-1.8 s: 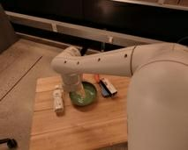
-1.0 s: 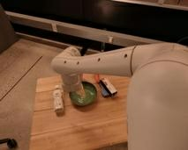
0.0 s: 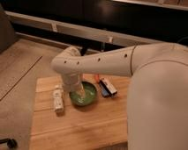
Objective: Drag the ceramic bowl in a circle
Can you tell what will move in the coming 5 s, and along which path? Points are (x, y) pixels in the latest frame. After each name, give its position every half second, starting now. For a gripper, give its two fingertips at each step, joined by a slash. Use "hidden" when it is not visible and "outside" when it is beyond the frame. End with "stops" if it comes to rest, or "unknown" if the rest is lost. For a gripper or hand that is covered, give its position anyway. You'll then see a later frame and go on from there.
robot's right gripper: (65, 99)/(84, 97) (67, 90)/(84, 87) (75, 66)/(92, 63) (82, 71)/(99, 69) (92, 80)/(108, 82) (90, 84)/(105, 86) (90, 85)/(105, 88) (86, 90)/(101, 93) (87, 95)/(100, 97) (91, 94)/(94, 94) (93, 96)/(94, 96)

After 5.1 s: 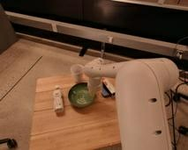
green ceramic bowl: (82, 95) (86, 94) (81, 90) (78, 95) (87, 98) (89, 95) (83, 92) (83, 92) (88, 93) (90, 93) (87, 95)
robot's right gripper: (94, 97)/(95, 97) (98, 93)/(99, 93) (93, 91)/(94, 90) (88, 96)/(89, 96) (99, 97)/(100, 96) (101, 94)/(102, 94) (95, 90)/(96, 90) (91, 93)/(92, 93) (101, 92)/(102, 92) (100, 89)/(101, 88) (92, 91)/(93, 91)

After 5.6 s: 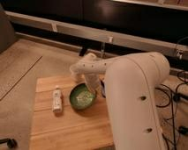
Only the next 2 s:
robot's right gripper: (93, 94)/(98, 93) (93, 94)/(98, 93) (91, 94)/(100, 93) (87, 95)/(104, 91) (87, 95)/(104, 91)

